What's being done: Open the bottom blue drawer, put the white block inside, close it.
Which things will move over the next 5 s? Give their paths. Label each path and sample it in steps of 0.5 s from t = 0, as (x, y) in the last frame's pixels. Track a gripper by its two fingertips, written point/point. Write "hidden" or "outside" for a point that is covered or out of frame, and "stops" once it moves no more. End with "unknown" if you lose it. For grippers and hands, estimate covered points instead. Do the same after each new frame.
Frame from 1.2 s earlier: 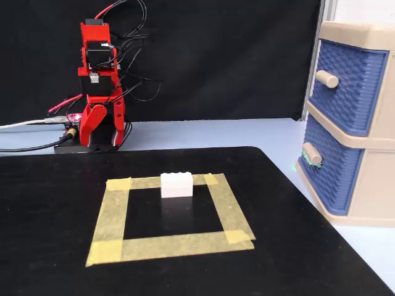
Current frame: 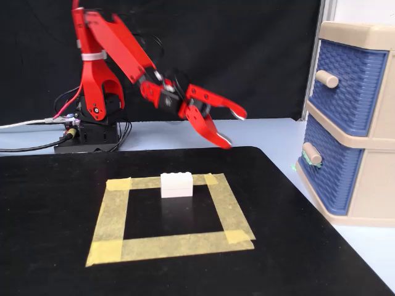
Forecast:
blue drawer with green-tied handle: (369, 160) (369, 160) (369, 160) (340, 159) (307, 158) stops
white block: (177, 185) (177, 185) (177, 185) (177, 185) (177, 185) (177, 185) (177, 183) (176, 181) (179, 176) (200, 116) (256, 97)
red robot gripper: (230, 147)/(244, 118) (282, 167)/(291, 135) (308, 168)/(314, 142) (281, 166)/(289, 146) (221, 136)/(238, 120) (178, 103)/(202, 94) (176, 150)/(188, 140) (172, 192)/(176, 179) (181, 193)/(180, 178) (199, 127)/(216, 115) (247, 110)/(275, 96)

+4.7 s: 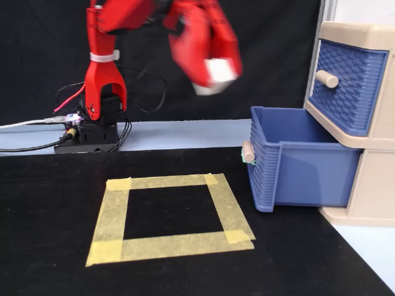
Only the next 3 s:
blue drawer with green-tied handle: (307, 158) (307, 158) (307, 158) (307, 158) (329, 159) (351, 159) (369, 160)
white block: (214, 76) (285, 110) hidden hidden hidden hidden hidden
red robot gripper: (206, 85)/(236, 74) (275, 126)/(301, 111) (260, 89)/(291, 69) (207, 138)/(243, 136) (172, 125)/(208, 125) (137, 113)/(174, 115) (109, 104)/(147, 106)

